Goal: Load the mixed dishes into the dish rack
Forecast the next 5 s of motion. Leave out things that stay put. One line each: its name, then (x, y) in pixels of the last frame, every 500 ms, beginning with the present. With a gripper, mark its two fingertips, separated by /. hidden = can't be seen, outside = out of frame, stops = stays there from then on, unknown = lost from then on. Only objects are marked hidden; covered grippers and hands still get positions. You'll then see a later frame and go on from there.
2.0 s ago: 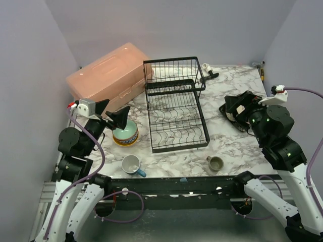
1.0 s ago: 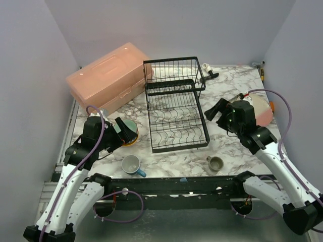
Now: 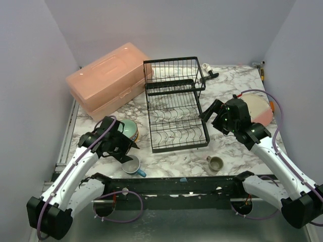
blue flowered mug: (132, 165) (129, 167) (127, 167) (132, 158) (151, 136) (153, 127) (154, 126) (160, 124) (182, 122) hidden (184, 104)
robot's left gripper: (133, 158)/(139, 148) (135, 159)/(137, 156) (134, 159)/(135, 158) (132, 151)/(132, 151) (147, 134)/(147, 133) (147, 127)/(147, 127) (147, 127)/(146, 127) (150, 129)/(150, 128) (126, 126)/(140, 129) (116, 128)/(134, 131) (115, 126)/(133, 131)
robot's right gripper: (201, 115)/(214, 125) (200, 116)/(213, 126) (199, 117)/(212, 126) (195, 118)/(207, 126) (170, 134)/(178, 135) (155, 143)/(158, 141) (155, 140)/(156, 138) (159, 136)/(160, 135) (185, 130)/(187, 130) (189, 120)/(191, 119) (186, 114)/(191, 114)

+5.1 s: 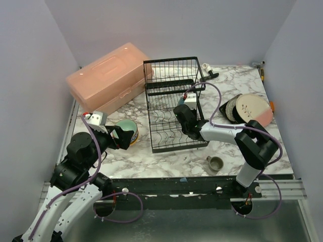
blue flowered mug: (184, 104) (184, 103) (184, 102) (183, 100) (183, 98) stops
robot's left gripper: (115, 126)/(133, 130) (116, 126)/(134, 131) (117, 126)/(135, 131) (118, 126)/(136, 131) (119, 126)/(136, 131) (126, 127)/(142, 134) (146, 136)/(157, 146) (191, 155)/(201, 172) (217, 159)/(223, 175) (216, 162)/(220, 172) (215, 167)/(215, 167)
robot's right gripper: (185, 113)/(191, 113) (190, 120)/(195, 120) (187, 114)/(189, 114) (181, 106)/(181, 106) (186, 111)/(187, 111) (196, 122)/(202, 124) (209, 124)/(221, 129) (230, 122)/(243, 132) (247, 119)/(257, 131) (257, 121)/(265, 134) (256, 121)/(265, 134)

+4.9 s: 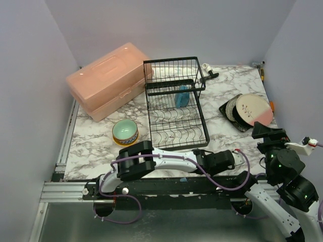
small grey-beige mug: hidden hidden (171, 126) (164, 123) (157, 119) (155, 117) (156, 116) (168, 114) (169, 113) (168, 111) (168, 105)
robot's left gripper: (216, 166)/(216, 167) (208, 159)/(208, 160) (180, 128)/(180, 128) (165, 118)/(165, 118) (154, 111)/(153, 111) (151, 109)/(150, 109) (151, 109)/(150, 109) (151, 126)/(149, 120) (117, 117)/(133, 119) (108, 118)/(126, 120) (107, 117)/(126, 120)
robot's right gripper: (257, 121)/(265, 134) (244, 119)/(256, 130) (213, 121)/(228, 126) (184, 132)/(195, 130) (166, 144)/(168, 132) (160, 130)/(161, 122) (154, 124)/(155, 124) (167, 119)/(168, 119) (170, 120)/(171, 120) (166, 117)/(167, 117) (167, 112)/(170, 111)

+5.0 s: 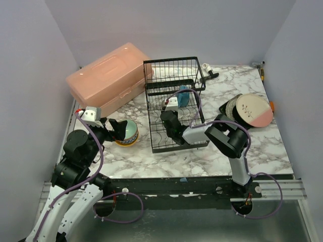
mint green bowl: (125, 130) (125, 130) (125, 130) (125, 130) (125, 130) (125, 130) (125, 130) (125, 130) (123, 130) (122, 130) (132, 123)
robot's left gripper: (107, 117)/(126, 120) (108, 117)/(127, 120) (109, 117)/(128, 120) (114, 117)/(132, 120) (123, 124)/(138, 122) (129, 126)/(142, 123) (110, 127)/(124, 122) (110, 137)/(115, 134) (113, 134)/(114, 133) (111, 132)/(111, 132) (122, 121)/(122, 121)
robot's right gripper: (166, 111)/(170, 111) (166, 112)/(173, 112) (166, 107)/(172, 108) (161, 118)/(168, 117) (170, 126)/(178, 126) (180, 128)/(190, 128) (183, 128)/(193, 128) (182, 129)/(192, 129) (181, 129)/(191, 129) (178, 129)/(189, 129) (159, 132)/(167, 132)

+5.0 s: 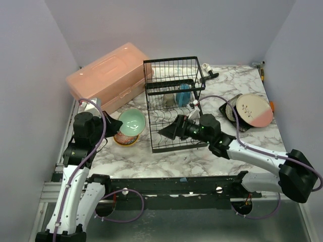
mint green bowl: (132, 123) (147, 124) (150, 126) (153, 125) (165, 124) (189, 116) (191, 114) (190, 112) (187, 110) stops
robot's left gripper: (121, 122)/(121, 122) (139, 121)/(139, 121) (143, 122)/(143, 122) (142, 120)/(145, 120) (128, 122)/(142, 124) (119, 121)/(135, 124) stops
robot's right gripper: (159, 132)/(167, 132) (154, 129)/(156, 127) (153, 128)/(156, 128) (154, 127)/(157, 129) (166, 122)/(172, 126) (186, 116)/(198, 118) (189, 115)/(202, 114) (185, 111)/(198, 109) (181, 111)/(193, 109) (181, 110)/(193, 108) (180, 110)/(196, 108)

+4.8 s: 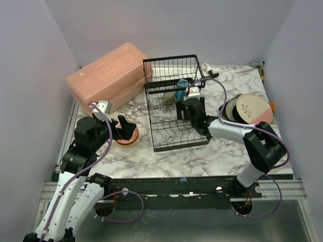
robot's left gripper: (119, 121)/(135, 124) (119, 121)/(136, 124) (119, 121)/(136, 123) (119, 121)/(136, 123) (119, 121)/(136, 123) (114, 123)/(131, 122) (114, 135)/(124, 130) (114, 140)/(121, 134) (116, 139)/(120, 135) (117, 139)/(121, 136) (118, 139)/(118, 139)
robot's right gripper: (180, 110)/(195, 108) (181, 108)/(198, 106) (183, 111)/(199, 110) (187, 109)/(193, 108) (182, 109)/(197, 107) (181, 109)/(196, 110) (181, 113)/(196, 114) (183, 113)/(198, 115) (184, 112)/(199, 114) (184, 113)/(199, 115) (183, 114)/(196, 116)

